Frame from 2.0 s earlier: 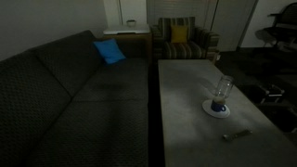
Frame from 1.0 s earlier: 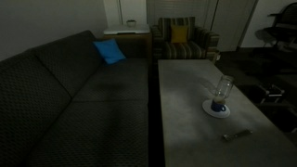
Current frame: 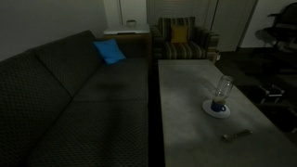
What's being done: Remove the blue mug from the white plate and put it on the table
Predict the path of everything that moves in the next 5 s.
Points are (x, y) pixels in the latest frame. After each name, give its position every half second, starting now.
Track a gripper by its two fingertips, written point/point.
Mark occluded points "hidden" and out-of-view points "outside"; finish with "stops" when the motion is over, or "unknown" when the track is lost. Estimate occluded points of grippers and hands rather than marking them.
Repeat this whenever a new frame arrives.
gripper: outside outside outside outside outside outside outside outside outside outside (288, 66)/(279, 64)

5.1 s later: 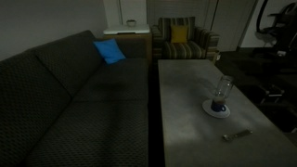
gripper: (288, 66)/(278, 64) (288, 67)/(277, 64) (269, 71)/(258, 69) (257, 77)/(245, 76) (245, 81)/(234, 80) (231, 95)/(221, 97) (233, 99)/(224, 102) (232, 102)/(221, 106) (232, 104)/(220, 107) (230, 101)/(218, 105) (230, 100)/(218, 103)

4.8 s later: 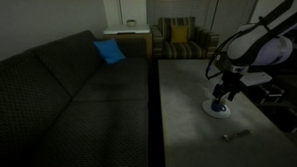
blue mug: (218, 104) (218, 104) (218, 104) (218, 104) (218, 104) (218, 104) (218, 104) (217, 104) (216, 103) (215, 104) (211, 108)
gripper: (229, 100)/(217, 104) (233, 102)/(220, 106) (235, 105)/(221, 108) (237, 108)/(222, 111) (229, 105)/(215, 109) (232, 105)/(219, 110) (229, 109)/(219, 112) (225, 111)/(223, 112) (225, 111)/(223, 112) (222, 109)/(220, 109) (216, 109)/(214, 110)

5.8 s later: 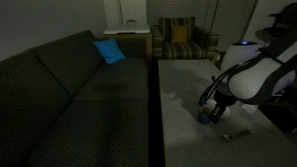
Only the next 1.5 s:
gripper: (216, 121)/(215, 122) (217, 124)/(216, 126) (220, 124)/(217, 130) (222, 120)/(215, 130)

